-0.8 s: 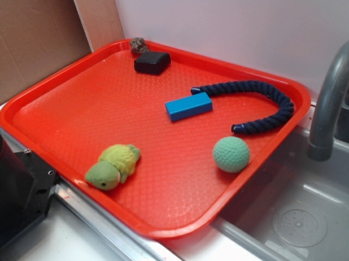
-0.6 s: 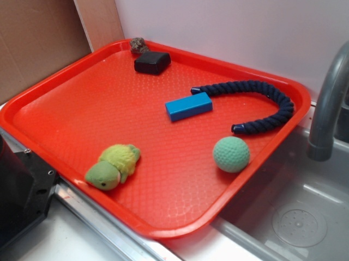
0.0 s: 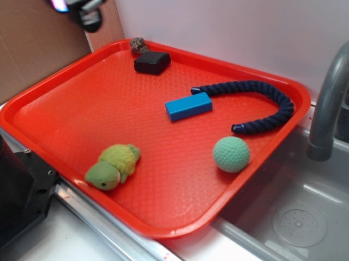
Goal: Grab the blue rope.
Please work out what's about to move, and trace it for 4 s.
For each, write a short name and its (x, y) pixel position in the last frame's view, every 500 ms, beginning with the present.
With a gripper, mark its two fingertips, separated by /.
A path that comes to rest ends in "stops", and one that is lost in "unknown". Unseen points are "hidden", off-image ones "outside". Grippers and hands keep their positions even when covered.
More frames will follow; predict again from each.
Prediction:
dark blue rope: (262, 95) (262, 95) (262, 95) (262, 95) (262, 95) (250, 96) (212, 78) (142, 37) (118, 21)
blue rectangular block: (189, 107) (189, 107) (189, 107) (189, 107) (189, 107) (178, 114) (171, 119) (168, 121) (168, 121)
robot's right gripper: (75, 2)/(99, 14) (155, 14)/(168, 26) (203, 46)/(216, 62) (226, 74)/(239, 93) (230, 81)/(242, 99) (230, 86)/(237, 95) (188, 65)/(195, 72) outside outside

